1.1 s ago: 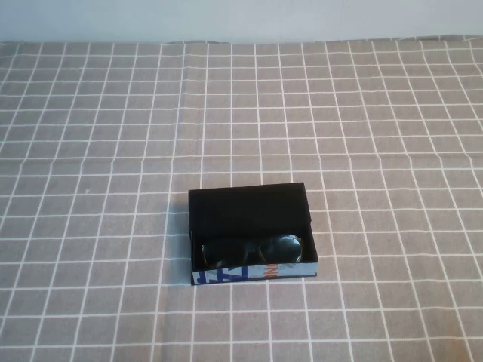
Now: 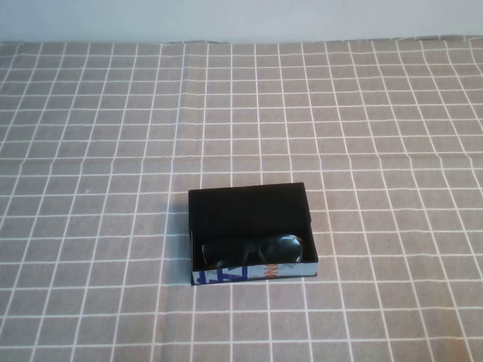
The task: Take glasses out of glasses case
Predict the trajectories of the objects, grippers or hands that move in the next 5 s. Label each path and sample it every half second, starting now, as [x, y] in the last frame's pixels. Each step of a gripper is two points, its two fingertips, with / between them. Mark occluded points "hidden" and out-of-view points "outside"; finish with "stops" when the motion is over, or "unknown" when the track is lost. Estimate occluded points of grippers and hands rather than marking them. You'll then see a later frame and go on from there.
black-framed glasses: [252, 252] [252, 252] [252, 252] [252, 252] [252, 252] [254, 260] [254, 260] [254, 260] [254, 260] [271, 258] [311, 252]
robot's right gripper: outside outside outside outside [394, 193]/[394, 193] [259, 256]/[260, 248] [257, 260]/[258, 242] [256, 256]/[256, 238] [257, 261]/[257, 243] [260, 254]/[260, 248] [249, 211]/[249, 209]

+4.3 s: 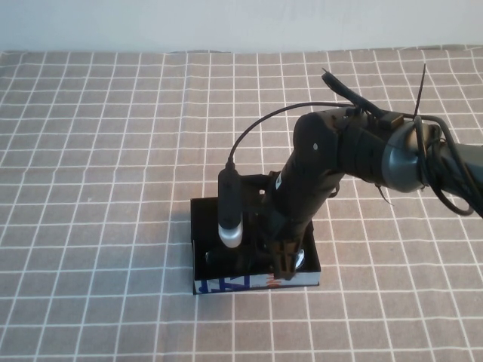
black-framed glasses: [254, 260] [295, 254] [336, 249] [377, 243] [376, 287] [376, 314] stops
black glasses case with printed front: [254, 242] [256, 238] [257, 235] [258, 231] stops
robot's right gripper: [259, 260]/[259, 243] [260, 241]/[260, 240] [271, 175]/[272, 174] [372, 236]/[374, 235] [381, 307]/[384, 308] [380, 311]/[399, 313] [435, 295]/[435, 295] [480, 241]/[480, 241] outside outside outside

